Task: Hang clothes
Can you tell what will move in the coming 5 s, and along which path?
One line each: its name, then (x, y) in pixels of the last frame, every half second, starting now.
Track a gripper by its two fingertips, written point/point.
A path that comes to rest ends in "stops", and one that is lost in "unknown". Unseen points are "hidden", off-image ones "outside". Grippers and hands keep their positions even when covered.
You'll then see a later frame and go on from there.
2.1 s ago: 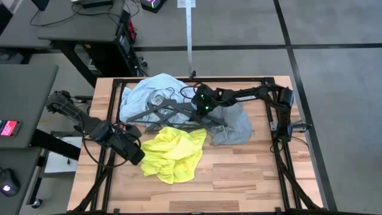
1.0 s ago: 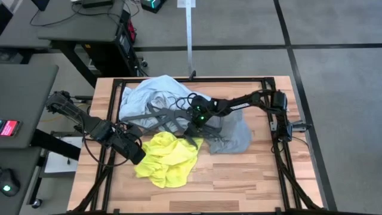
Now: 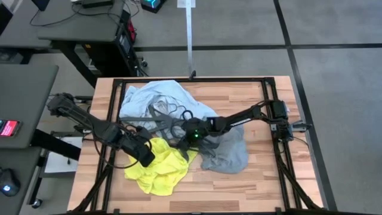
yellow T-shirt: (160, 166) (160, 166) (159, 167) (159, 167) (159, 167) (159, 167) (159, 167) (159, 167) (158, 163) (156, 159) (155, 155)
dark gray hanger with white label: (161, 125) (156, 127) (155, 124) (175, 123) (203, 142) (198, 148) (192, 149) (195, 142) (188, 139) (180, 137) (171, 134)
robot's left gripper: (149, 150)/(149, 150) (154, 154)/(154, 154) (153, 156)/(153, 156) (151, 154)/(151, 154) (151, 146)/(151, 146) (150, 145)/(150, 145) (154, 145)/(154, 145) (149, 144)/(149, 144) (152, 145)/(152, 145) (167, 148)/(167, 148) (169, 130)/(169, 130)
robot's right gripper: (176, 146)/(179, 144) (172, 154)/(174, 153) (176, 147)/(176, 146) (215, 122)/(215, 121) (242, 149)/(242, 147) (239, 155)/(239, 154) (229, 158)/(229, 157) (237, 151)/(237, 149) (231, 155)/(231, 154) (211, 160)/(211, 159) (196, 146)/(196, 145)

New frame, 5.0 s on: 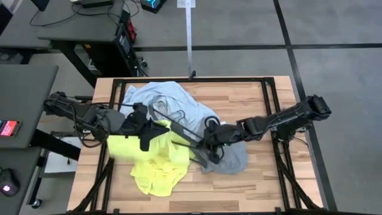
yellow T-shirt: (155, 155) (152, 153) (152, 150) (147, 141) (144, 138) (147, 143) (152, 148) (152, 148) (152, 148) (151, 148) (148, 147)
dark gray hanger with white label: (171, 134) (161, 129) (152, 123) (149, 112) (147, 113) (148, 122) (152, 132) (152, 133) (152, 133) (150, 133) (148, 131)
robot's left gripper: (169, 130)/(169, 130) (168, 126)/(168, 129) (152, 119)/(153, 122) (153, 98)/(153, 100) (164, 100)/(166, 103) (164, 110)/(166, 113) (165, 111)/(167, 114) (157, 114)/(159, 117) (148, 126)/(150, 129) (151, 124)/(152, 126) (151, 123)/(152, 126)
robot's right gripper: (196, 146)/(196, 145) (191, 140)/(191, 139) (188, 133)/(188, 132) (184, 119)/(184, 118) (173, 129)/(173, 128) (168, 135)/(168, 135) (168, 134)/(169, 131) (174, 144)/(177, 142) (176, 149)/(178, 148) (167, 154)/(171, 153) (164, 155)/(165, 154)

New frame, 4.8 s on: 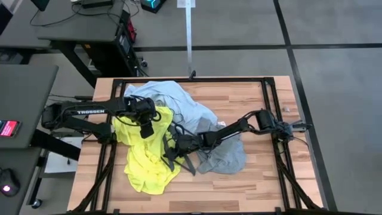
yellow T-shirt: (149, 148) (148, 145) (146, 140) (143, 135) (143, 137) (143, 136) (143, 134) (142, 132) stops
dark gray hanger with white label: (148, 133) (147, 128) (143, 117) (135, 107) (133, 105) (138, 103) (143, 101) (145, 99) stops
robot's left gripper: (151, 123)/(152, 125) (151, 119)/(152, 122) (149, 115)/(149, 118) (138, 103)/(139, 107) (130, 102)/(132, 105) (142, 92)/(144, 96) (150, 96)/(151, 99) (148, 90)/(149, 93) (137, 80)/(140, 83) (141, 86)/(143, 88) (147, 91)/(148, 93)
robot's right gripper: (163, 155)/(166, 154) (165, 152)/(165, 151) (166, 130)/(166, 129) (166, 118)/(167, 117) (167, 115)/(167, 114) (177, 100)/(177, 99) (177, 106)/(177, 105) (178, 109)/(177, 108) (178, 108)/(178, 108) (179, 109)/(179, 108) (182, 103)/(181, 103)

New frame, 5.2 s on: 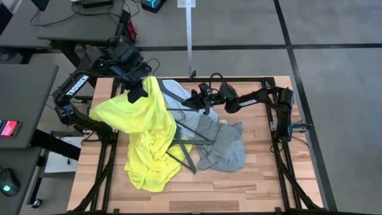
yellow T-shirt: (143, 130) (143, 136) (143, 140) (144, 142) (146, 142) (149, 139) (149, 136) (149, 132) (151, 129) (151, 126) (151, 125)
light blue shirt: (165, 108) (165, 108) (165, 108) (165, 108) (165, 108) (166, 108) (167, 107) (169, 106) (172, 105) stops
gray shirt: (220, 146) (220, 146) (220, 146) (220, 146) (220, 146) (221, 145) (221, 144) (223, 142) (225, 139) stops
dark gray hanger with white label: (143, 97) (147, 110) (148, 118) (150, 121) (155, 118) (159, 112) (156, 107) (153, 102) (154, 100) (153, 98) (153, 94)
dark gray hanger: (168, 142) (168, 142) (168, 142) (168, 142) (168, 142) (169, 142) (170, 141) (172, 139) (176, 136) (178, 134) (178, 134)
dark gray hanger: (175, 128) (175, 128) (175, 128) (175, 128) (175, 128) (176, 128) (177, 126) (178, 125) (181, 122) stops
robot's left gripper: (148, 95)/(148, 95) (145, 111)/(145, 111) (146, 117)/(146, 117) (148, 117)/(148, 118) (153, 115)/(153, 116) (155, 112)/(155, 113) (144, 112)/(144, 113) (142, 107)/(142, 107) (141, 102)/(141, 102) (142, 95)/(142, 95) (143, 92)/(143, 92)
robot's right gripper: (181, 104)/(181, 104) (194, 105)/(192, 100) (178, 119)/(177, 114) (167, 124)/(167, 119) (164, 122)/(166, 117) (161, 124)/(161, 123) (176, 107)/(176, 107) (189, 94)/(189, 94) (198, 86)/(198, 86) (200, 89)/(200, 89) (197, 80)/(197, 80)

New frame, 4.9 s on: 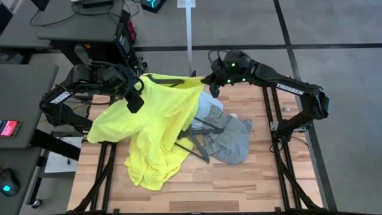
yellow T-shirt: (151, 125) (153, 126) (156, 131) (158, 134) (158, 134) (159, 134) (165, 137) (167, 135) stops
dark gray hanger with white label: (151, 93) (162, 98) (163, 102) (164, 105) (165, 105) (167, 105) (170, 110) (169, 107) (168, 106) stops
robot's left gripper: (140, 92)/(140, 92) (155, 95)/(155, 96) (161, 107)/(161, 107) (164, 108)/(164, 108) (153, 109)/(153, 111) (144, 104)/(144, 105) (135, 103)/(136, 106) (147, 101)/(149, 104) (154, 104)/(154, 105) (140, 108)/(140, 108) (146, 105)/(146, 105)
robot's right gripper: (200, 81)/(200, 81) (188, 98)/(188, 98) (194, 110)/(194, 103) (190, 117)/(189, 110) (191, 109)/(191, 107) (190, 106)/(190, 105) (194, 108)/(193, 107) (194, 104)/(194, 102) (195, 104)/(194, 103) (196, 102)/(196, 100) (195, 101)/(195, 99)

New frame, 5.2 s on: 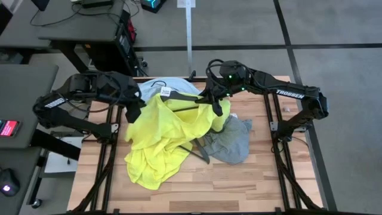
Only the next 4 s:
yellow T-shirt: (168, 134) (168, 134) (168, 134) (168, 131) (168, 125) stops
dark gray hanger with white label: (167, 104) (167, 105) (168, 104) (169, 99) (168, 89) (164, 81) (163, 84) (163, 88) (163, 88)
robot's left gripper: (145, 103)/(146, 105) (151, 105)/(152, 109) (145, 109)/(145, 109) (131, 106)/(131, 106) (138, 86)/(139, 89) (143, 81)/(145, 88) (142, 68)/(145, 72) (136, 61)/(136, 61) (135, 81)/(135, 81)
robot's right gripper: (195, 101)/(195, 100) (195, 102)/(195, 100) (195, 102)/(195, 100) (198, 97)/(198, 96) (193, 89)/(193, 87) (189, 84)/(189, 82) (189, 80)/(189, 79) (189, 86)/(190, 85) (190, 88)/(190, 87)

